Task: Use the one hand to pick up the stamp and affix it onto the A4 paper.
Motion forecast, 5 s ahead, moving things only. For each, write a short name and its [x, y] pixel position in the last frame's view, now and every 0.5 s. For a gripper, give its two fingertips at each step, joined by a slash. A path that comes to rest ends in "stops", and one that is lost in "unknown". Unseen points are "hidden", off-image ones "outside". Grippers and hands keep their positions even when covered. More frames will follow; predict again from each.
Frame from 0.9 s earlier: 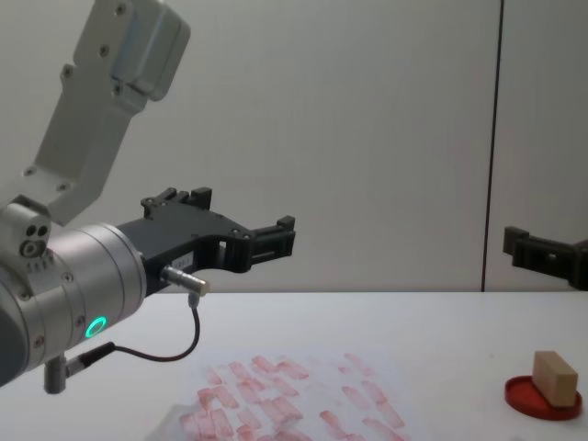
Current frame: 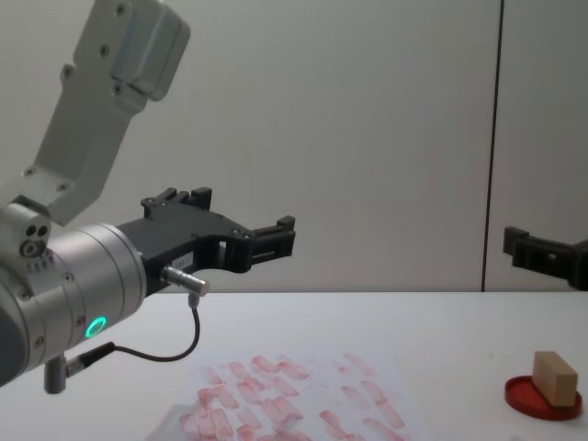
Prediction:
wooden block stamp: [555, 379] [555, 379] [555, 379] [555, 379] [556, 378] [550, 379] [543, 372] [543, 354] [543, 335] [516, 300] [466, 272]
right gripper: [509, 241]/[586, 237] [517, 278]/[586, 275] [525, 316]/[586, 312] [526, 343]/[586, 338] [540, 360]/[583, 357] [539, 370]/[567, 367] [532, 366]/[554, 363] [532, 350]/[554, 347] [533, 334]/[555, 331] [506, 297]/[527, 294] [456, 267]/[477, 264]

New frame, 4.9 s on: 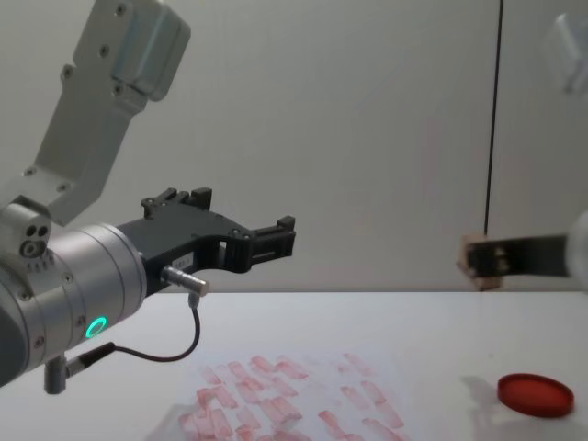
wooden block stamp: [480, 262] [411, 313] [342, 364] [336, 365] [331, 367] [322, 351] [341, 255] [430, 250] [491, 285] [526, 327] [527, 352]
white paper with red marks: [298, 402] [298, 402] [298, 402] [294, 403] [289, 404] [282, 394] [285, 401] stops
right gripper: [470, 257]/[491, 255] [399, 305]/[420, 302] [328, 353]/[350, 350] [322, 358]/[344, 355] [316, 364]/[338, 359] [309, 349]/[332, 345] [327, 258]/[350, 255] [415, 252]/[437, 249] [475, 287]/[498, 284] [509, 328]/[533, 325] [506, 346]/[541, 342]

